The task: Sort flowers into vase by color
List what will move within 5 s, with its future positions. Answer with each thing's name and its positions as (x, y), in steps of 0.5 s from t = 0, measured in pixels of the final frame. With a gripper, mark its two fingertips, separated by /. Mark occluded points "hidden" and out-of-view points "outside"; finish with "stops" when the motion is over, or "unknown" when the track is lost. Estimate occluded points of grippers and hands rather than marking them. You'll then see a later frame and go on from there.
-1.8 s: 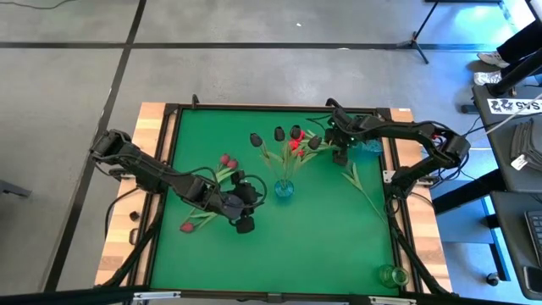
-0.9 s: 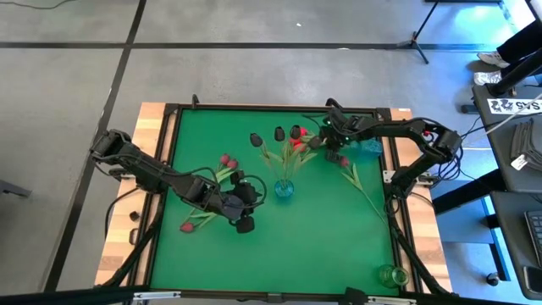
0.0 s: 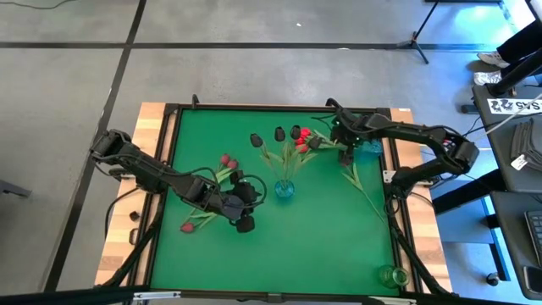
blue vase with red tulips: (338, 142) (338, 142) (338, 142) (334, 140) (323, 133) (330, 122) (348, 107) (367, 93) (364, 93) (361, 95) (361, 98)
robot's left gripper: (262, 195)/(263, 202) (260, 196)/(262, 203) (259, 197)/(260, 204) (258, 197)/(259, 203) (247, 191)/(248, 198) (227, 177)/(228, 184) (225, 171)/(227, 178) (232, 165)/(234, 171) (241, 165)/(243, 171) stops
robot's right gripper: (341, 152)/(345, 137) (349, 155)/(352, 138) (349, 150)/(353, 136) (349, 149)/(351, 140) (334, 143)/(337, 135) (312, 122)/(316, 113) (330, 105)/(338, 100) (357, 104)/(367, 104) (354, 106)/(364, 106) (349, 107)/(362, 107) (346, 109)/(361, 108)

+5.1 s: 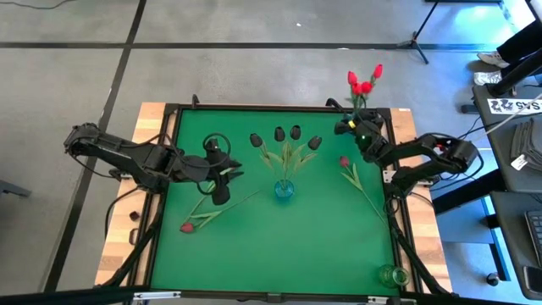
pink tulip: (360, 186) (360, 186) (360, 186) (360, 186) (360, 186) (359, 187) (358, 187) (368, 207) (378, 227) (390, 227) (403, 234)
robot's left gripper: (242, 166)/(243, 172) (242, 167)/(243, 173) (242, 170)/(243, 177) (242, 170)/(243, 177) (244, 182)/(245, 189) (243, 196)/(244, 203) (242, 198)/(243, 205) (242, 196)/(243, 203) (244, 194)/(246, 201) (250, 176)/(253, 182) (252, 170)/(254, 176)
robot's right gripper: (345, 111)/(360, 109) (350, 114)/(366, 113) (349, 121)/(364, 120) (343, 139)/(357, 136) (341, 177)/(349, 173) (342, 172)/(349, 169) (346, 171)/(346, 171) (336, 192)/(336, 192) (377, 229)/(377, 228) (399, 229)/(398, 229) (397, 231)/(397, 230)

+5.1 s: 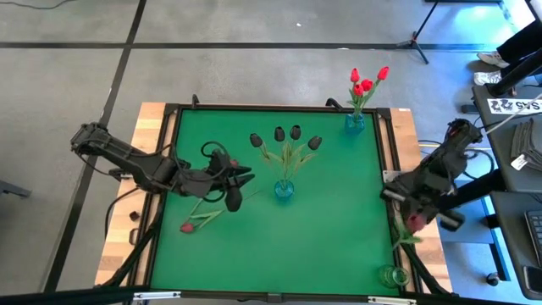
pink tulip: (406, 236) (411, 245) (415, 257) (420, 273) (416, 280) (411, 281) (409, 284) (408, 288) stops
pink tulip: (208, 186) (208, 186) (208, 186) (208, 186) (208, 186) (208, 186) (208, 186) (208, 186) (208, 186) (208, 185) (219, 196)
pink tulip: (212, 188) (212, 188) (212, 188) (212, 188) (212, 188) (212, 188) (212, 188) (212, 188) (212, 188) (211, 189) (221, 201)
robot's left gripper: (252, 170)/(255, 175) (252, 168)/(255, 173) (254, 171)/(257, 176) (258, 171)/(261, 176) (260, 172)/(262, 177) (260, 178)/(263, 183) (256, 190)/(258, 195) (229, 186)/(233, 190) (216, 179)/(223, 184) (213, 174)/(222, 177) (225, 199)/(225, 199)
robot's right gripper: (410, 232)/(410, 232) (417, 248)/(416, 247) (422, 254)/(420, 253) (440, 277)/(438, 277) (426, 289)/(425, 289) (422, 289)/(415, 286) (438, 280)/(416, 274) (409, 257)/(393, 248) (401, 252)/(386, 242) stops

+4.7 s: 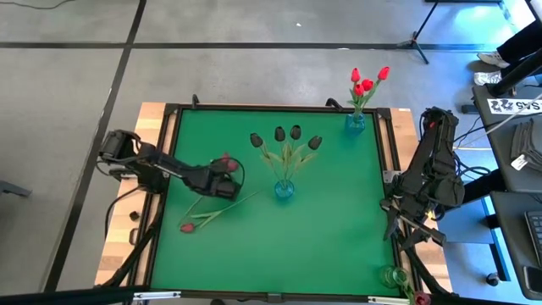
pink tulip: (208, 185) (226, 204) (244, 223) (258, 239) (258, 239) (258, 239) (272, 235) (301, 224) (299, 221) (294, 223) (295, 224)
pink tulip: (210, 189) (228, 209) (246, 228) (260, 244) (260, 244) (260, 244) (274, 239) (304, 227) (308, 231) (308, 237) (308, 237)
pink tulip: (216, 213) (224, 221) (232, 229) (239, 236) (239, 236) (239, 236) (241, 235) stops
robot's left gripper: (218, 178)/(226, 182) (234, 211)/(235, 212) (263, 228)/(263, 229) (288, 229)/(289, 235) (287, 240)/(287, 246) (290, 235)/(291, 243) (297, 237)/(297, 238) (331, 214)/(331, 215) (324, 214)/(326, 222) (300, 214)/(304, 220) (288, 213)/(292, 218)
robot's right gripper: (399, 251)/(385, 241) (400, 251)/(385, 241) (399, 249)/(385, 239) (397, 247)/(383, 237) (395, 246)/(381, 235) (393, 244)/(379, 233) (393, 244)/(380, 233) (392, 243)/(379, 232) (391, 243)/(378, 232) (386, 240)/(375, 228) (359, 199)/(358, 189)

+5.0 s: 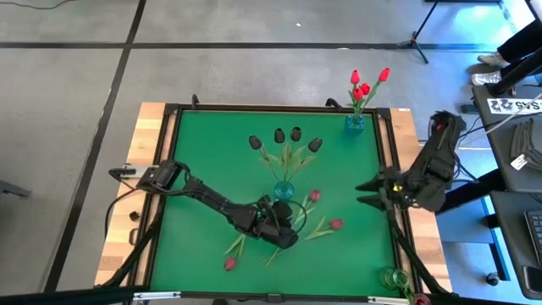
pink tulip: (295, 224) (295, 224) (295, 224) (295, 224) (299, 222) (310, 222) (335, 224) (379, 235) (404, 244) (409, 247) (409, 251)
robot's left gripper: (288, 213)/(291, 218) (262, 201)/(266, 207) (245, 180)/(248, 183) (245, 180)/(248, 182) (246, 183)/(249, 186) (247, 185)/(250, 187) (249, 186)/(252, 188) (254, 191)/(256, 193) (260, 202)/(262, 204) (259, 203)/(261, 206) (258, 209)/(259, 212)
robot's right gripper: (358, 199)/(357, 189) (330, 198)/(333, 192) (312, 206)/(318, 208) (305, 199)/(311, 204) (305, 199)/(308, 200) (307, 194)/(307, 194) (327, 196)/(327, 196) (376, 223)/(375, 222) (413, 226)/(412, 226) (415, 231)/(414, 231) (415, 240)/(414, 239)

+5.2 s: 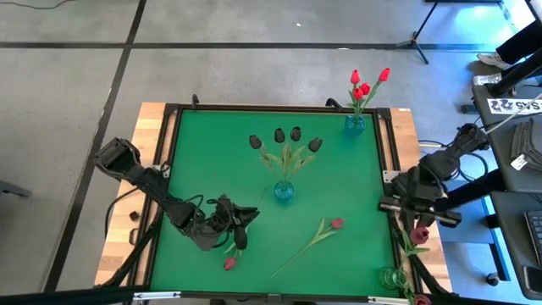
pink tulip: (409, 253) (410, 263) (415, 271) (411, 271) (406, 269) (402, 267) (399, 267) stops
pink tulip: (313, 241) (313, 241) (313, 241) (313, 241) (313, 241) (313, 241) (313, 241) (313, 241) (313, 241) (311, 237) (320, 228)
robot's left gripper: (258, 210)/(259, 213) (256, 217)/(257, 220) (258, 211)/(259, 214) (263, 201)/(265, 204) (267, 209)/(268, 212) (277, 214)/(279, 222) (289, 230)/(290, 240) (310, 234)/(313, 244) (313, 235)/(316, 244) (313, 228)/(315, 235) (321, 227)/(322, 228)
robot's right gripper: (416, 245)/(415, 244) (419, 263)/(417, 263) (430, 275)/(427, 274) (422, 274)/(418, 274) (426, 275)/(409, 270) (415, 264)/(399, 257) (408, 257)/(395, 249) (395, 233)/(385, 224) (391, 229)/(382, 219) (387, 226)/(379, 217) (372, 213)/(366, 203)

